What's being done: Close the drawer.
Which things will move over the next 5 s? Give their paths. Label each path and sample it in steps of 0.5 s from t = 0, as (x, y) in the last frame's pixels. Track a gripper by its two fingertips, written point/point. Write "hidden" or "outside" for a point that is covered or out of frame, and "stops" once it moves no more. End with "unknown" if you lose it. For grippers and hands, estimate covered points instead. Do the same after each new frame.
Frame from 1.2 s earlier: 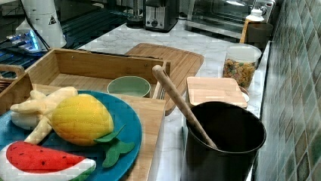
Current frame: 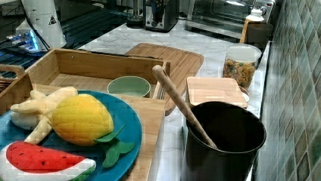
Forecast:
wooden drawer: (99, 80) (99, 80) (99, 80) (99, 80) (99, 80) (99, 81) (98, 83) (96, 85) (91, 91) (86, 99) (79, 108)
black robot gripper: (152, 21)/(160, 18) (156, 29)/(160, 26) (153, 33)/(157, 32) (144, 40)/(147, 40) (130, 49)/(133, 48) (119, 57)/(122, 56) (116, 60)/(119, 59) (113, 63)/(116, 62) (108, 68)/(111, 67) (103, 75)/(106, 74) (98, 82)/(102, 81)

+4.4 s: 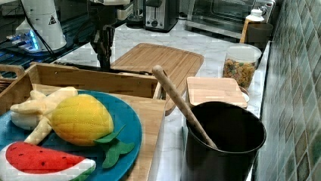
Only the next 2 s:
wooden drawer: (87, 97) (81, 106) (77, 111) hidden hidden
black robot gripper: (104, 73)/(107, 72) (99, 81)/(103, 80) (95, 88)/(98, 87) (91, 93)/(94, 92) (87, 99)/(90, 98)

